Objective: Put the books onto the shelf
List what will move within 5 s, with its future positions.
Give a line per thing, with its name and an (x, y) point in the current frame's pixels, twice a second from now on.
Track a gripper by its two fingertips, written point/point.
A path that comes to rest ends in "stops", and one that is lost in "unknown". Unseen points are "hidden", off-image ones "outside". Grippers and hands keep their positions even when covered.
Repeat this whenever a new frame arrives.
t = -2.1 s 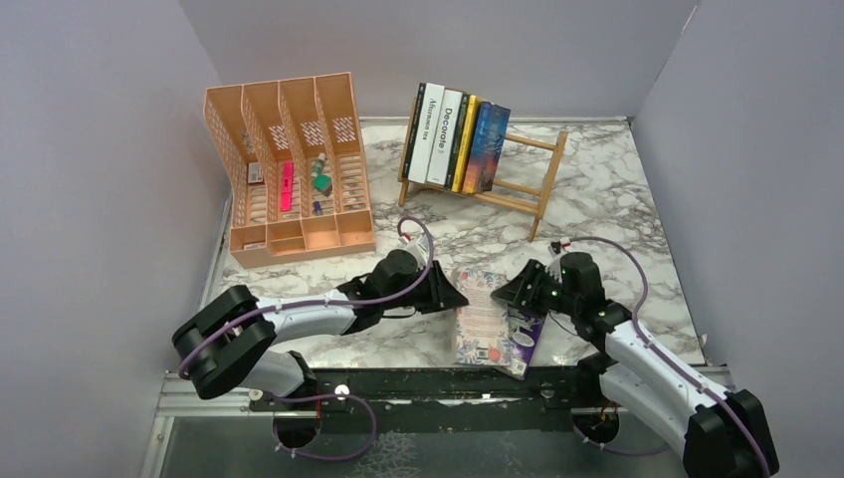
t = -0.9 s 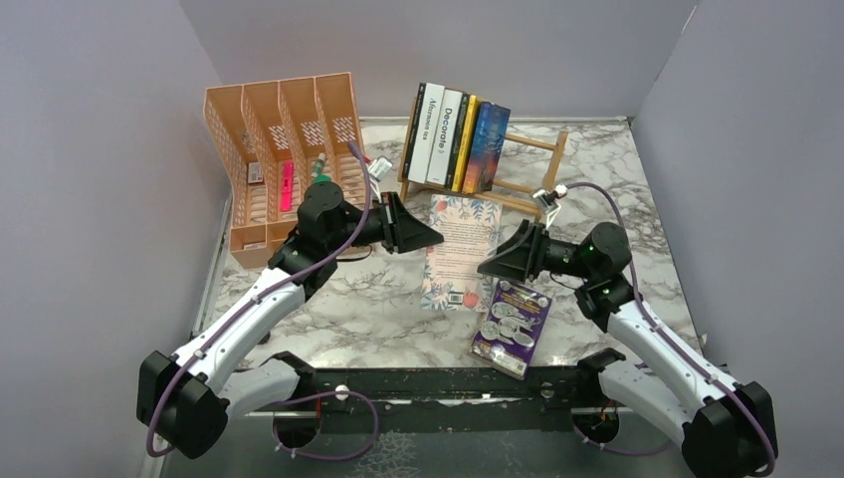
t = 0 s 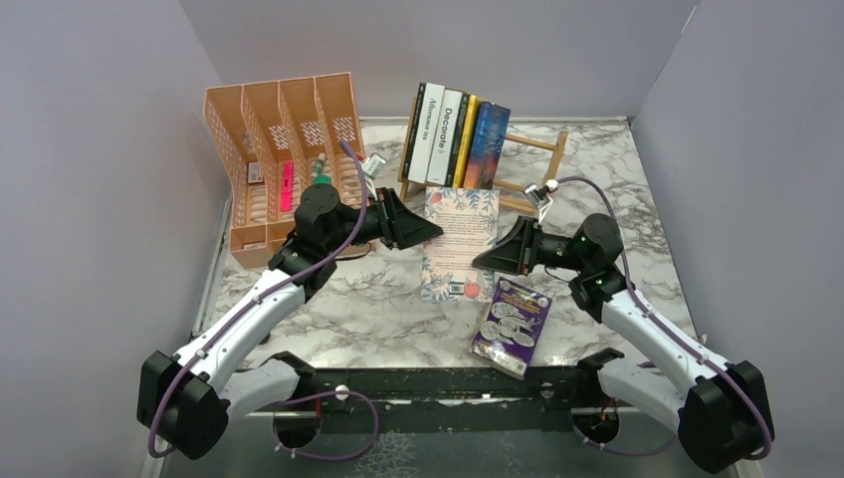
pink floral book: (459, 244) (492, 170) (526, 132) (504, 148) (496, 151) stops
purple book: (512, 327) (512, 327) (512, 327) (512, 327) (512, 327) (512, 327) (512, 327) (512, 327) (512, 327) (501, 327) (488, 325)
robot's left gripper: (436, 226)/(443, 229) (382, 218)/(411, 222) (364, 233)/(396, 238) (361, 237)/(394, 242) (362, 238)/(394, 243) (362, 238)/(394, 244) (362, 238)/(394, 244) (376, 244)/(407, 252) (426, 283)/(453, 291) (457, 300)/(483, 307) (464, 306)/(483, 307)
robot's right gripper: (473, 259)/(473, 257) (495, 190)/(500, 189) (523, 143)/(532, 144) (503, 155)/(512, 155) (483, 163)/(492, 163) (478, 165)/(495, 167) (476, 153)/(495, 157) (515, 188)/(549, 196) (537, 255)/(568, 273) (528, 300)/(553, 322) (500, 297)/(517, 315)

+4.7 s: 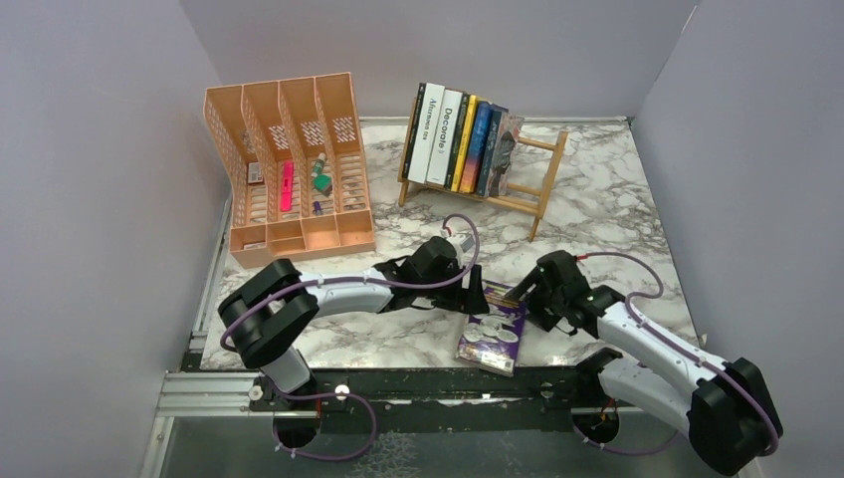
purple book: (493, 327) (485, 324) (478, 317) (470, 313) (466, 302) (457, 268) (458, 262) (460, 256) (473, 226) (493, 173) (524, 136)
robot's left gripper: (465, 304)/(489, 309) (463, 305)/(470, 305) (451, 299)/(453, 299) (448, 300)/(457, 299) (457, 287)/(457, 287) (446, 247)/(446, 247) (443, 237)/(443, 237) (442, 238)/(442, 238) (429, 239)/(435, 240) (372, 229)/(399, 231) (361, 245)/(390, 247)
robot's right gripper: (508, 297)/(527, 317) (497, 296)/(515, 313) (483, 289)/(500, 302) (479, 290)/(496, 303) (473, 293)/(493, 306) (467, 287)/(482, 299) (469, 280)/(472, 279) (467, 278)/(470, 276) (467, 266)/(468, 265) (493, 190)/(499, 189) (518, 150)/(527, 151)

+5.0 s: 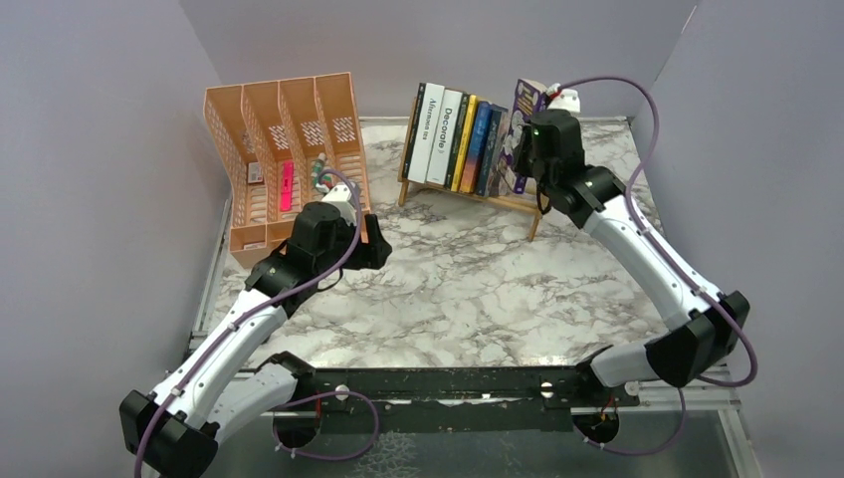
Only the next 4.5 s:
purple book: (524, 136) (516, 153) (508, 157) stops
robot's left gripper: (361, 245)/(390, 247) (359, 247)/(387, 250) (358, 247)/(387, 250) (357, 247)/(386, 250) (357, 247)/(386, 250) (356, 246)/(387, 250) (356, 246)/(387, 249) (352, 245)/(385, 248) (302, 217)/(346, 218) (259, 224)/(308, 220)
robot's right gripper: (518, 151)/(527, 152) (518, 156)/(527, 157) (505, 167)/(513, 167) (496, 169)/(509, 171) (493, 157)/(518, 163) (515, 164)/(530, 166) (508, 167)/(527, 170) (516, 156)/(543, 161) (563, 178)/(608, 188) (601, 186)/(648, 198)

